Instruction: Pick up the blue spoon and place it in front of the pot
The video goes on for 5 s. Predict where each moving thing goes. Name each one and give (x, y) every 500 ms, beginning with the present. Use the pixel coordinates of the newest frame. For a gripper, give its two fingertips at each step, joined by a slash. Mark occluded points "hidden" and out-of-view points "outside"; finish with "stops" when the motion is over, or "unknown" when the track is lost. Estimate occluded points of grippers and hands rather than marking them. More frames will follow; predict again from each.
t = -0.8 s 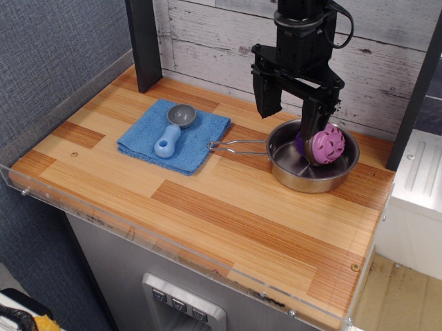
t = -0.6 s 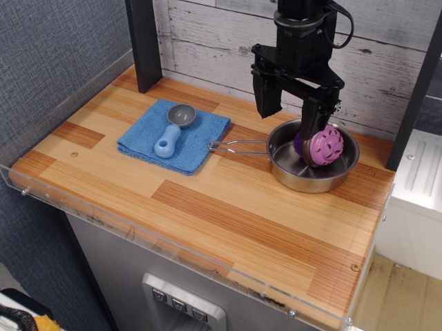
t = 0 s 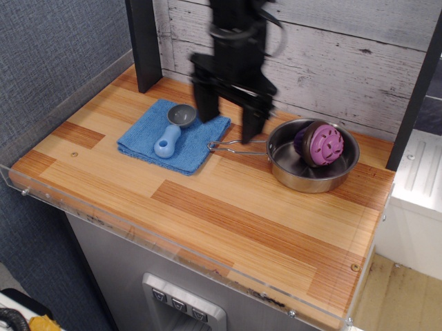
blue spoon with gray bowl: (174, 131) (174, 131) (174, 131) (174, 131) (173, 131) (171, 130) (170, 130) (166, 130) (166, 131) (165, 124) (161, 107)
black robot gripper: (209, 120)/(249, 141) (166, 111)/(209, 130) (153, 120)/(196, 137) (140, 130)/(183, 145) (136, 137)/(174, 149) (148, 140)/(168, 146) (155, 141)/(164, 143) (150, 142)/(168, 147) (150, 150)/(171, 156) (150, 146)/(172, 152) (146, 132)/(171, 139)

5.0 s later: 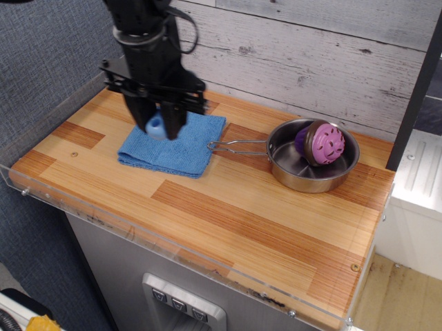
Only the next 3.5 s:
blue spoon with gray bowl: (161, 107) (219, 153) (277, 200) (299, 227) (299, 234) stops
black robot gripper: (146, 132)/(171, 139) (201, 179)/(229, 189) (256, 227)/(286, 239) (276, 254)/(306, 267) (274, 263)/(309, 275) (253, 230)/(299, 244) (220, 174)/(270, 191) (193, 129)/(247, 148)

